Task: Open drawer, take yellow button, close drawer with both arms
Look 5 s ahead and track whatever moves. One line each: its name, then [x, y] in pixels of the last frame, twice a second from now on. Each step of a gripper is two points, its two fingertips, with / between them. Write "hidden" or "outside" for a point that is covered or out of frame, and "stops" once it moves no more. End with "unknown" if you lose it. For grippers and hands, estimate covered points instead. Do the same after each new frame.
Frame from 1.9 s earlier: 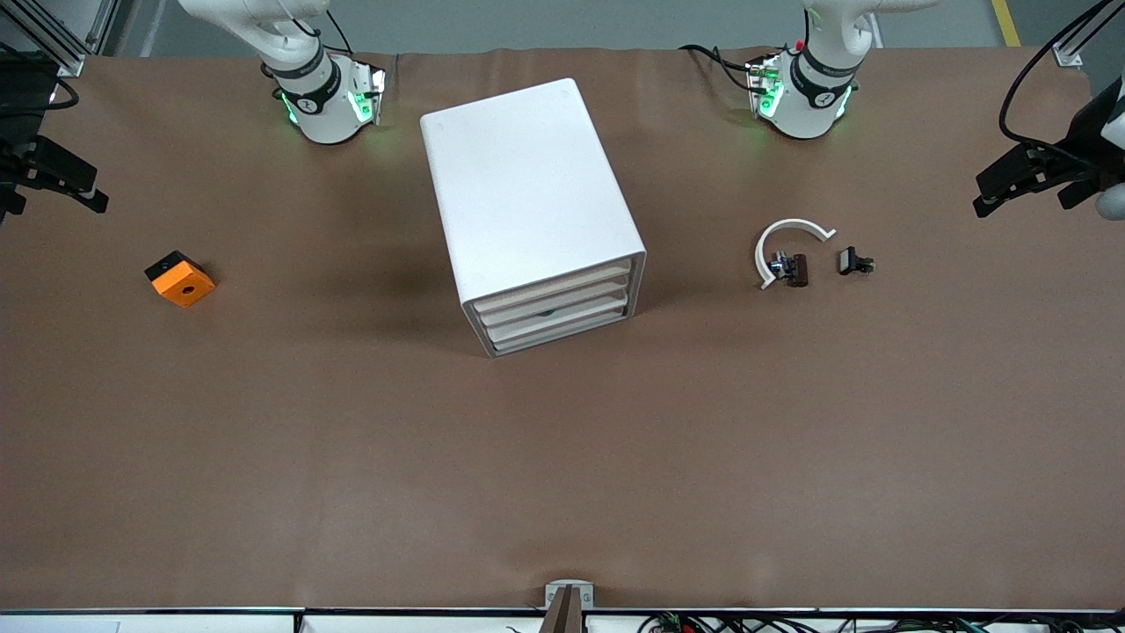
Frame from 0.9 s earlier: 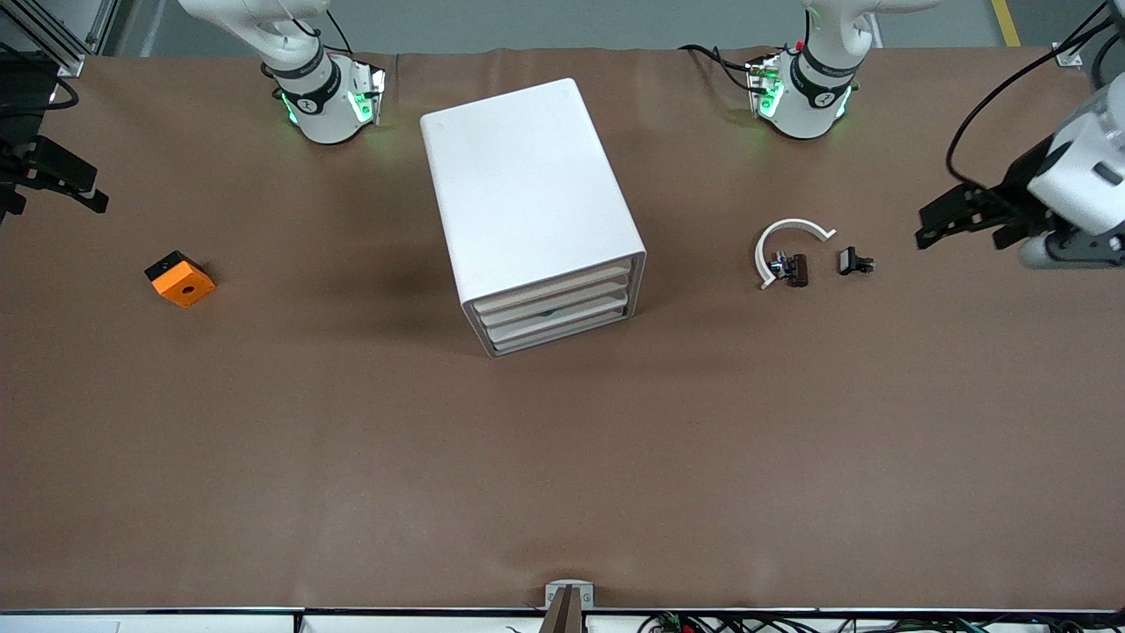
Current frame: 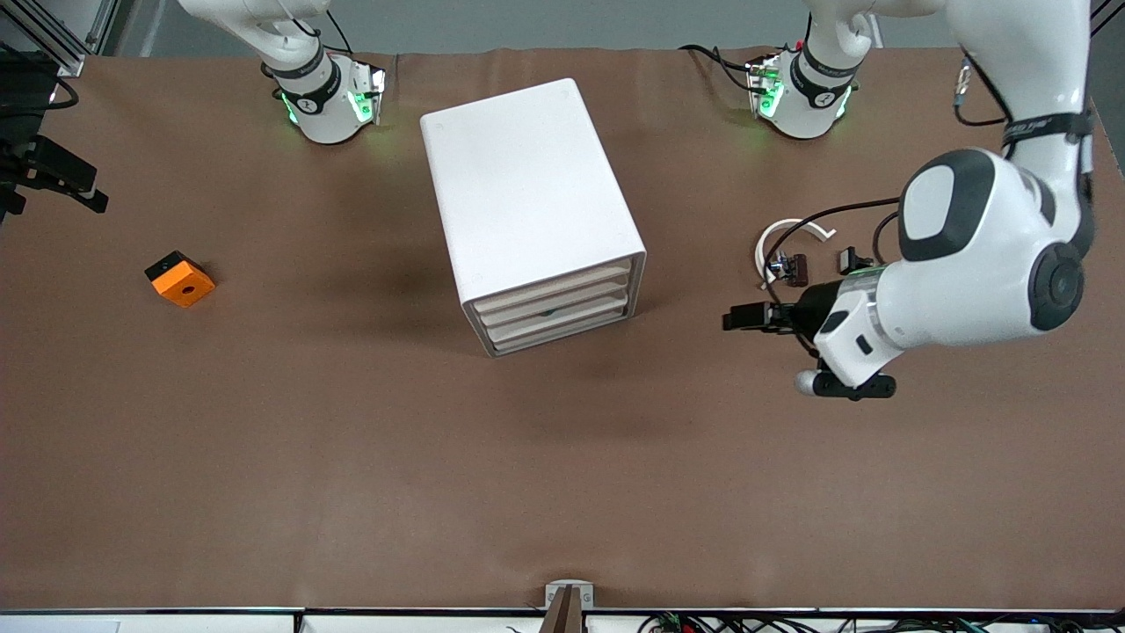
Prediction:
robot's left gripper: [728, 323]/[778, 327] [665, 386]/[684, 337] [647, 417]/[641, 355] [609, 363]/[608, 318] [603, 335]/[606, 297] [606, 326]/[611, 294] [597, 322]/[603, 290] [586, 307]/[594, 277] [580, 302]/[587, 272] [568, 291]/[575, 264] [567, 279]/[570, 269]
robot's right gripper: [25, 207]/[102, 206] [25, 207]/[102, 206] [25, 207]/[102, 206] [45, 209]/[122, 206] [57, 216]/[133, 211] [97, 228]/[171, 220] [135, 225]/[210, 212] [158, 236]/[225, 220] [158, 240]/[224, 225] [162, 240]/[228, 224] [213, 270]/[274, 257]

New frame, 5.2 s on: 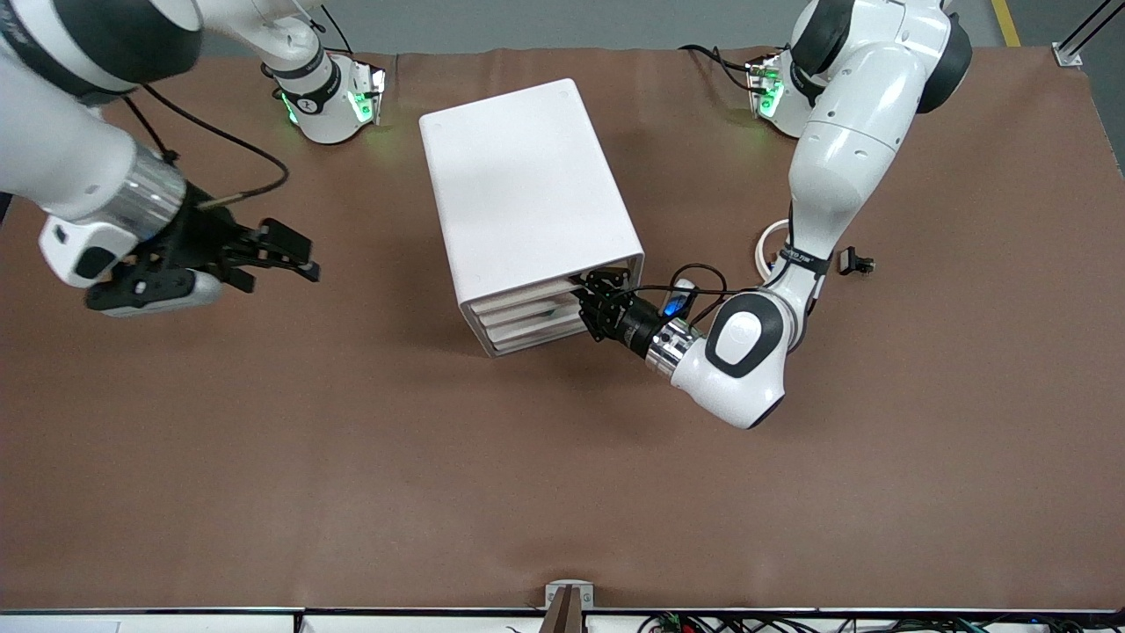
white cabinet drawer: [533, 207] [536, 223] [545, 256] [555, 288] stops
yellow button with black body: hidden hidden [552, 299] [560, 323] stops
robot's left gripper: [566, 281]/[568, 271] [571, 299]/[573, 289] [583, 334]/[585, 322] [595, 379]/[598, 351] [613, 414]/[616, 355] [686, 424]/[685, 353] [747, 376]/[769, 322] [865, 329]/[934, 314] [955, 266]/[1038, 253] [964, 232]/[1042, 219] [950, 224]/[1026, 213]
robot's right gripper: [255, 285]/[316, 275] [341, 304]/[402, 299] [393, 326]/[454, 319] [472, 321]/[535, 295] [510, 342]/[553, 294] [524, 364]/[555, 312] [522, 361]/[555, 309] [524, 359]/[555, 308] [538, 349]/[567, 299] stops

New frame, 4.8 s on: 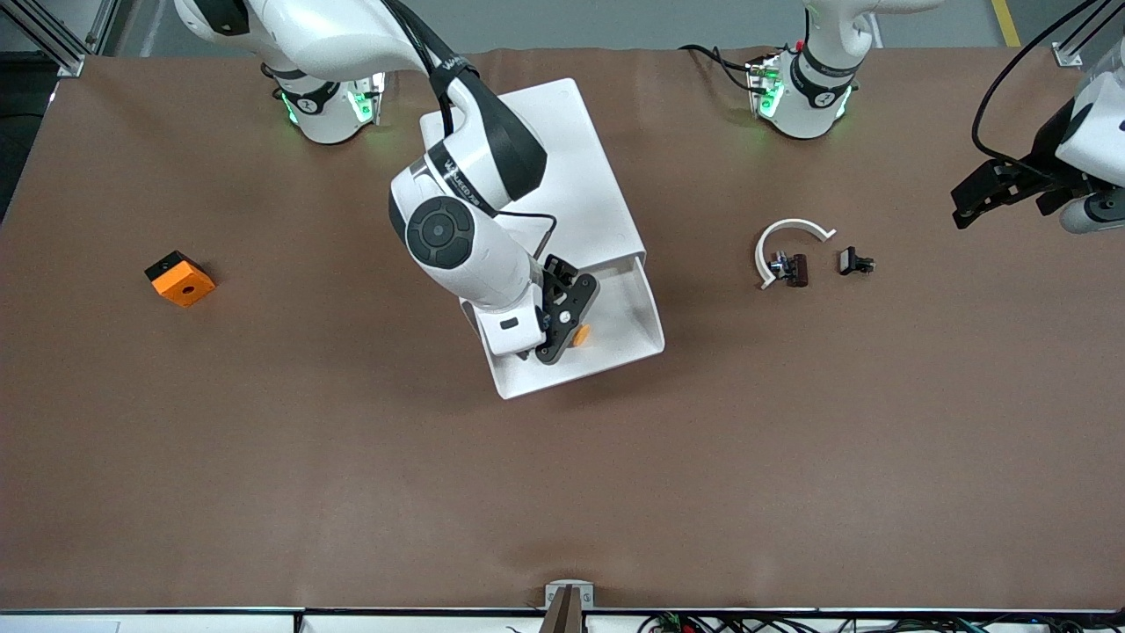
yellow button with black body: [566, 325] [568, 323] [574, 313] [577, 310] [580, 307] [581, 305] [567, 316] [554, 327] [467, 324] [365, 319] [259, 314]
robot's left gripper: [959, 223]/[1036, 210] [947, 225]/[1023, 213] [943, 233]/[1019, 222] [941, 239]/[1015, 228] [935, 246]/[1009, 235] [929, 250]/[1003, 240] [922, 250]/[996, 241] [922, 265]/[995, 256] [899, 292]/[972, 286] [823, 350]/[891, 352] [714, 403]/[772, 398]
robot's right gripper: [541, 344]/[570, 296] [542, 341]/[569, 298] [558, 321]/[575, 295] [557, 330]/[581, 294] [567, 315]/[580, 295] [566, 315]/[579, 295] [550, 324]/[563, 304] [544, 335]/[559, 314] [474, 335]/[492, 313] [333, 317]/[355, 295] [236, 307]/[260, 291]

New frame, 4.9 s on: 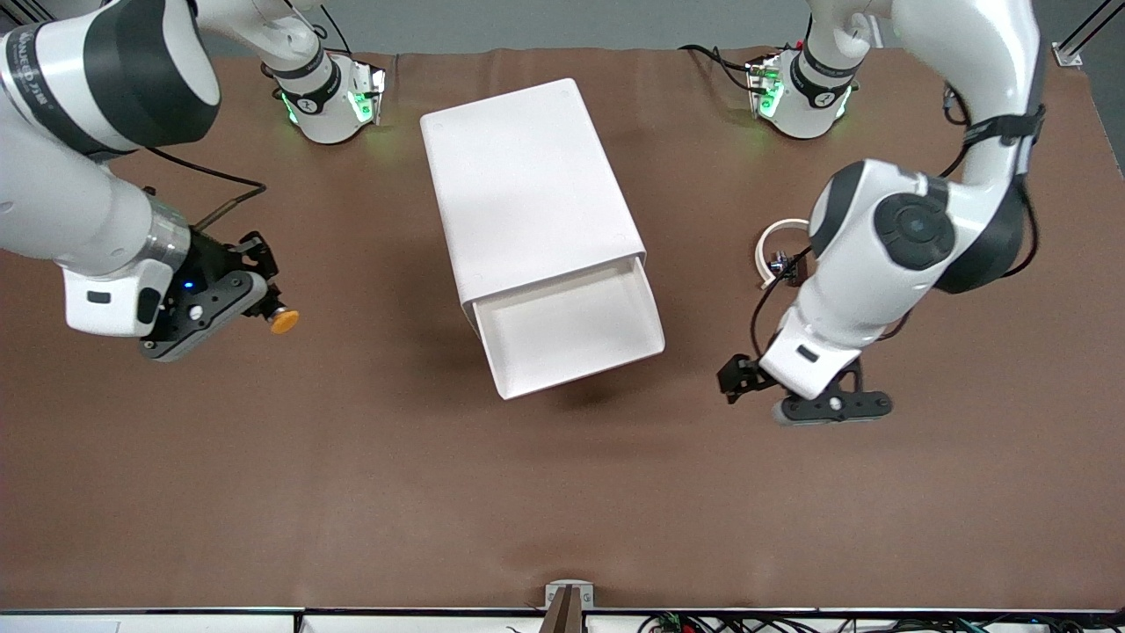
white cabinet drawer: [556, 288] [556, 288] [556, 288] [556, 288] [546, 256] [537, 223] [533, 208] stops
yellow button with black body: [274, 313] [197, 320] [166, 318] [194, 320] [211, 323] [228, 327] [237, 330] stops
robot's left gripper: [734, 397]/[794, 394] [650, 431]/[704, 420] [595, 419]/[647, 411] [571, 393]/[622, 386] [565, 344]/[615, 336] [551, 319]/[600, 309] [546, 302]/[594, 293] [546, 300]/[594, 291] [572, 325]/[621, 314] [694, 366]/[747, 350] [814, 343]/[879, 321]
robot's right gripper: [252, 308]/[276, 291] [172, 312]/[196, 301] [145, 309]/[166, 304] [177, 314]/[196, 312] [206, 318]/[223, 318] [214, 321]/[230, 321] [222, 324]/[239, 325] [211, 321]/[250, 321] [224, 319]/[268, 318] [188, 275]/[241, 271] [95, 219]/[162, 213]

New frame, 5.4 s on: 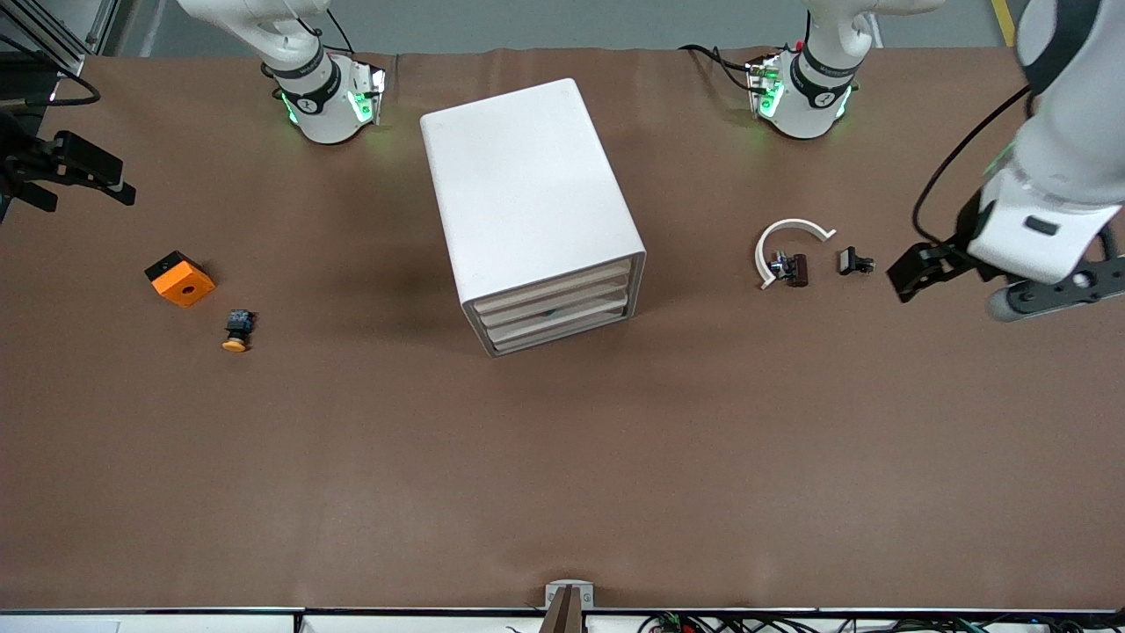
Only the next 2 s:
robot's left gripper: [903, 295]/[978, 276] [957, 252]/[1041, 238] [934, 202]/[1009, 192] [943, 186]/[1017, 181] [953, 200]/[1026, 190]

